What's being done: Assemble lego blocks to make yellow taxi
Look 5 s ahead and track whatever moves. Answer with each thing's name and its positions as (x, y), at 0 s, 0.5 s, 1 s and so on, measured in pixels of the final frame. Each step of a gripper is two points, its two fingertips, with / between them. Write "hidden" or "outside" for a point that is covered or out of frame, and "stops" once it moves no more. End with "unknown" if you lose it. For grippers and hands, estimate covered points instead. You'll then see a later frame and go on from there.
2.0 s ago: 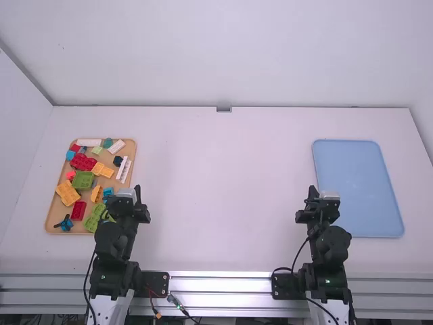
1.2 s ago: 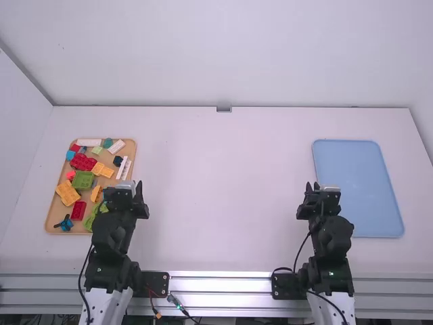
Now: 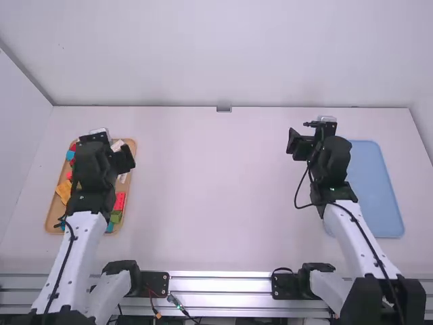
yellow wheeled car base: (68, 193) (68, 193) (68, 193) (68, 193) (68, 193) (68, 193) (68, 194) (68, 194) (68, 195) (67, 196) (71, 180)
robot's left gripper: (99, 153)/(125, 147) (46, 177)/(75, 157) (45, 193)/(71, 175) (55, 199)/(77, 186) (58, 200)/(77, 189) (59, 197)/(78, 186) (56, 197)/(76, 186) (57, 206)/(78, 193) (59, 205)/(79, 193) (61, 205)/(80, 194) (64, 204)/(79, 196)
robot's right gripper: (290, 129)/(316, 129) (284, 117)/(313, 118) stops

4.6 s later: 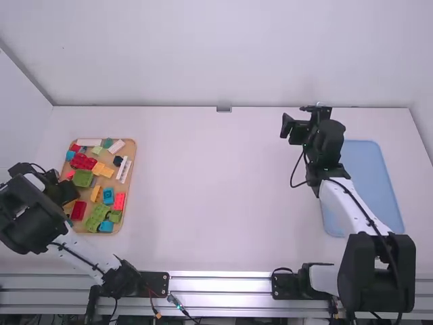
yellow wheeled car base: (66, 196) (73, 176) (79, 155) (147, 152) (206, 179) (224, 194) (223, 195) stops
robot's left gripper: (62, 204)/(79, 194) (64, 204)/(78, 195) (65, 180)/(81, 173) (139, 156)/(153, 165) (199, 176)/(203, 189) (217, 186)/(218, 201) (213, 182)/(214, 207) (196, 146)/(206, 171) (106, 139)/(134, 130) (92, 156)/(110, 133) (94, 169)/(108, 145)

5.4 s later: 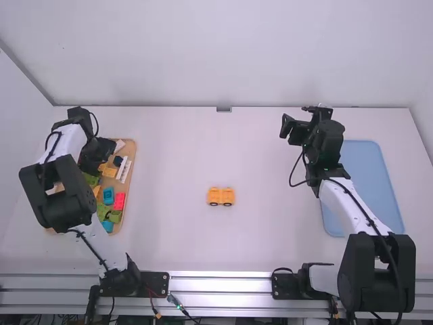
robot's left gripper: (100, 174)/(111, 154) (101, 179)/(113, 160) (103, 178)/(113, 163) (101, 181)/(111, 162) (102, 181)/(111, 161) (104, 183)/(112, 163) (103, 184)/(111, 166) (104, 188)/(116, 171) (105, 186)/(116, 170) (106, 183)/(114, 172) (108, 183)/(115, 172)

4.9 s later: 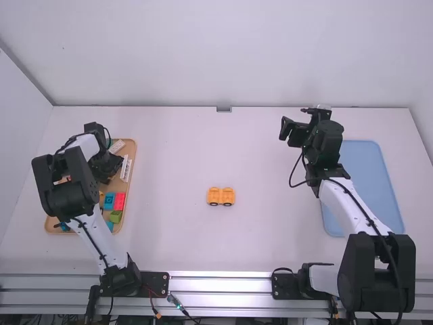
small yellow brick: (108, 173) hidden hidden hidden hidden (171, 131) (188, 136) (200, 134) (209, 133) stops
robot's left gripper: (107, 183)/(115, 172) (109, 181)/(114, 173) (110, 180)/(113, 175) (108, 181)/(112, 175) (118, 145)/(124, 140) (169, 133)/(176, 134) (197, 139)/(201, 143) (208, 133)/(211, 137) (211, 134)/(213, 138) stops
robot's right gripper: (283, 117)/(311, 120) (283, 116)/(310, 120) (283, 116)/(310, 120) (283, 116)/(310, 120) (258, 118)/(283, 114) (241, 120)/(256, 113) (214, 133)/(212, 125) (214, 137)/(210, 126) (212, 137)/(209, 128) (208, 139)/(205, 130) (208, 138)/(206, 130)

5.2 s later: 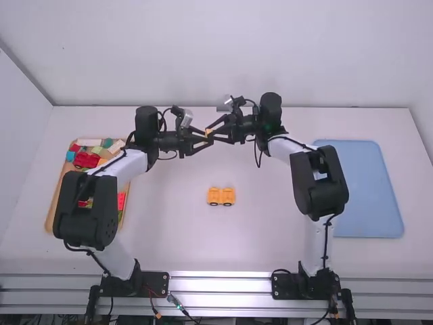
small yellow brick: (209, 134) (208, 134) (212, 125) (224, 123) (234, 139) (250, 168) (257, 189) (257, 194) stops
robot's left gripper: (212, 136)/(213, 141) (210, 133)/(214, 145) (196, 136)/(210, 136) (182, 132)/(197, 132) (169, 132)/(184, 132) (159, 132)/(175, 130) (160, 135)/(175, 133) (160, 135)/(175, 133) (160, 136)/(176, 134) (160, 136)/(176, 135) (198, 153)/(205, 174)
robot's right gripper: (208, 136)/(206, 131) (208, 136)/(206, 131) (212, 123)/(213, 118) (220, 115)/(222, 112) (231, 131)/(237, 129) (244, 168)/(247, 161) (251, 191)/(251, 184) (254, 199)/(254, 192) (250, 207)/(252, 184) (240, 189)/(242, 163) (254, 170)/(261, 145)

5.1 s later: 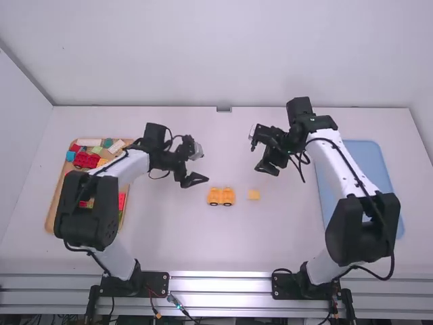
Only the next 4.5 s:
robot's left gripper: (204, 156)/(208, 180) (213, 171)/(210, 198) (214, 174)/(211, 201) (215, 172)/(212, 199) (215, 171)/(213, 198) (214, 170)/(214, 198) (214, 170)/(214, 197) (214, 170)/(214, 198) (215, 173)/(215, 200) (220, 182)/(219, 207)
robot's right gripper: (256, 168)/(263, 143) (260, 162)/(269, 137) (254, 180)/(255, 154) (246, 198)/(245, 171) (250, 203)/(253, 177) (250, 206)/(253, 182) (251, 203)/(253, 183) (252, 199)/(253, 188) (252, 197)/(252, 191) (246, 197)/(246, 190)

